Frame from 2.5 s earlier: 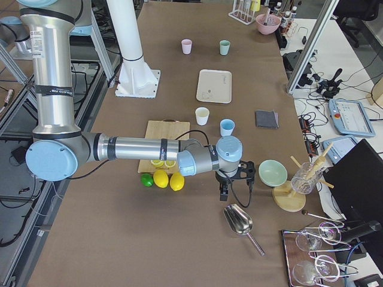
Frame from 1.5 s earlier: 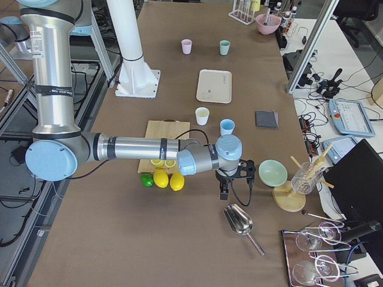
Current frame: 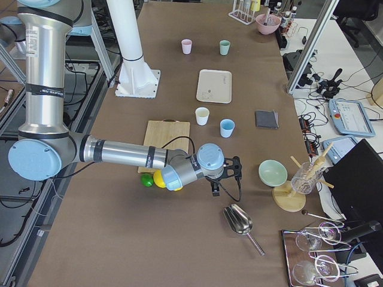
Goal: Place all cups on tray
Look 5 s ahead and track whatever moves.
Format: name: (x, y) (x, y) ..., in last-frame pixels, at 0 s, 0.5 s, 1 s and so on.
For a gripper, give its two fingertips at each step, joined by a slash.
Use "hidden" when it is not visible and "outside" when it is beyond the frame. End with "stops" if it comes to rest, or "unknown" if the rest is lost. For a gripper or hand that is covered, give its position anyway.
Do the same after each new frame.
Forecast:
cream cup: (202, 116) (202, 116) (202, 116) (202, 116) (202, 116) (202, 115) (202, 115) (203, 109) (206, 96) (208, 90) (209, 89)
robot's left gripper: outside outside outside outside/(214, 1) outside/(214, 2) outside/(213, 2) outside/(212, 2) outside/(211, 2) (209, 3)/(210, 6) (204, 13)/(205, 15) (198, 22)/(199, 25)
robot's right gripper: (215, 170)/(216, 190) (214, 166)/(216, 185) (217, 142)/(218, 160) (211, 118)/(209, 133) (202, 111)/(201, 123) (200, 111)/(200, 120) (200, 115)/(200, 117) (201, 116)/(201, 116) (206, 96)/(205, 97) (207, 88)/(207, 89) (207, 86)/(207, 87)

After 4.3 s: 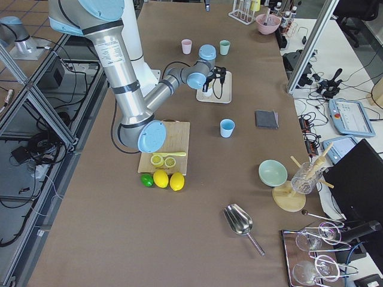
pink cup: (187, 46) (187, 46) (187, 46) (187, 46) (187, 46) (187, 46) (189, 47) (195, 48) (201, 50) (205, 56) (209, 63)
robot's left gripper: (206, 8)/(207, 10) (200, 19)/(201, 22) (196, 24)/(198, 28) (192, 29)/(193, 33) (189, 32)/(189, 37) (186, 36)/(186, 40) (184, 39)/(184, 41) (186, 40)/(186, 40) (199, 44)/(199, 44) (209, 53)/(209, 53) (211, 58)/(211, 59)
robot's right gripper: (206, 90)/(206, 90) (207, 88)/(207, 88) (207, 86)/(207, 87) (207, 82)/(206, 89) (211, 77)/(209, 89) (212, 79)/(210, 92) (213, 83)/(209, 95) (213, 84)/(209, 96) (214, 87)/(210, 99) (219, 95)/(217, 108) (225, 103)/(224, 116)

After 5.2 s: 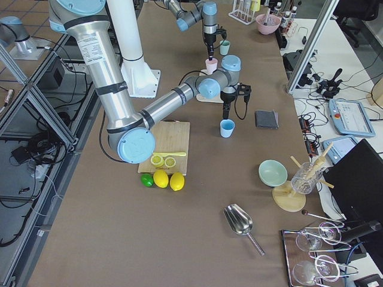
blue cup: (227, 128) (227, 128) (227, 128) (227, 127) (227, 126) (226, 118) (225, 100) (224, 85) (223, 86) stops
robot's left gripper: (210, 60)/(210, 60) (208, 61)/(208, 61) (207, 60)/(208, 63) (207, 59)/(208, 63) (213, 52)/(214, 56) (220, 39)/(222, 43) (223, 31)/(224, 35) (224, 29)/(225, 34) stops
robot's right gripper: (227, 106)/(225, 118) (229, 113)/(228, 125) (230, 120)/(229, 129) (230, 126)/(229, 133) (227, 129)/(227, 131) (228, 117)/(228, 117) (226, 89)/(226, 90) (223, 85)/(223, 85) (223, 86)/(223, 86) (222, 87)/(222, 88) (225, 84)/(224, 90)

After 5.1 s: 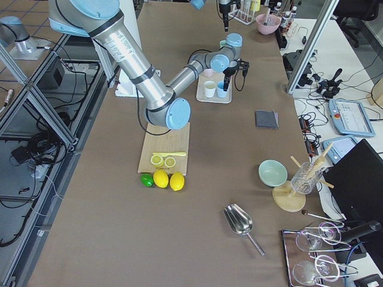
green cup: (224, 47) (224, 47) (224, 47) (224, 47) (224, 47) (225, 48) (226, 52) (226, 58) hidden hidden hidden
robot's left gripper: (225, 26)/(226, 31) (225, 27)/(226, 32) (223, 33)/(223, 38) (222, 36)/(222, 40) (222, 38)/(222, 41) (223, 40)/(223, 41) (225, 43)/(225, 43) (224, 52)/(224, 52) (224, 59)/(224, 59) (221, 62)/(221, 62) (221, 63)/(221, 63)
robot's right gripper: (226, 82)/(225, 90) (232, 81)/(230, 93) (232, 83)/(230, 95) (232, 86)/(230, 98) (231, 87)/(229, 98) (231, 87)/(229, 99) (231, 88)/(229, 99) (230, 90)/(228, 102) stops

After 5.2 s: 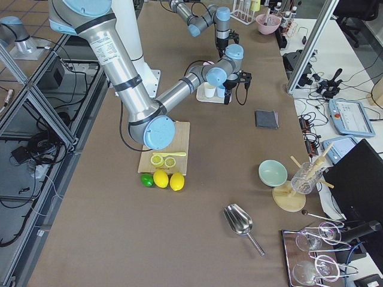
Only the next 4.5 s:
robot's left gripper: (221, 63)/(221, 63) (221, 63)/(221, 63) (222, 57)/(224, 62) (227, 35)/(228, 42) (227, 12)/(224, 19) (219, 2)/(216, 8) (214, 1)/(212, 7) stops
robot's right gripper: (228, 91)/(226, 104) (227, 91)/(225, 103) (227, 91)/(226, 104) (235, 101)/(235, 114) (236, 130)/(239, 144) (228, 162)/(232, 179) (220, 172)/(224, 191) (218, 171)/(222, 190) (215, 171)/(219, 190) (215, 171)/(219, 190)

